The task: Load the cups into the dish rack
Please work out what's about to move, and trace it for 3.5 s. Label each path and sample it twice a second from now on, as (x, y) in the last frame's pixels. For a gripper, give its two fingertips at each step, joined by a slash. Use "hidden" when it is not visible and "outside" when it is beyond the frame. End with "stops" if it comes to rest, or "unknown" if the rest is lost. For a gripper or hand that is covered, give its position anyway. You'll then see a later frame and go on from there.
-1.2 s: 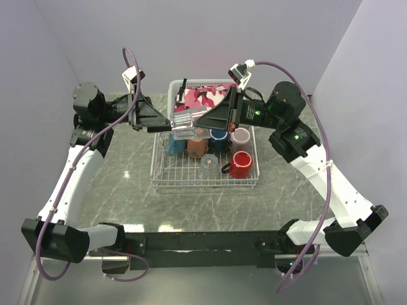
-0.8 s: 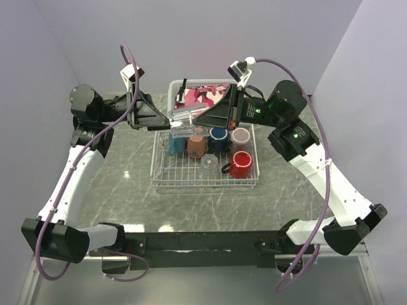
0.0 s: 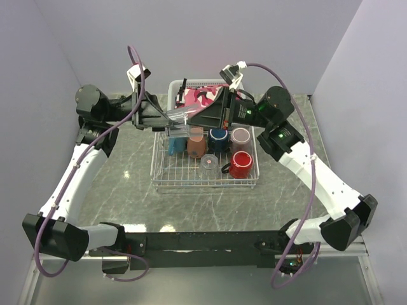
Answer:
clear glass cup: (184, 121) (181, 115) (181, 114) (173, 138) (173, 164) (180, 163) stops
robot's left gripper: (180, 127)/(174, 123) (183, 126)/(182, 121) (176, 116)/(180, 118) (165, 143)/(174, 149) (166, 163)/(176, 173) (171, 164)/(181, 175) (172, 152)/(187, 167) (168, 122)/(186, 139)
robot's right gripper: (187, 119)/(187, 119) (182, 115)/(182, 115) (197, 123)/(199, 127) (236, 150)/(239, 152) (241, 159)/(243, 161) (241, 161)/(244, 162) (240, 163)/(246, 165) (242, 143)/(260, 150)

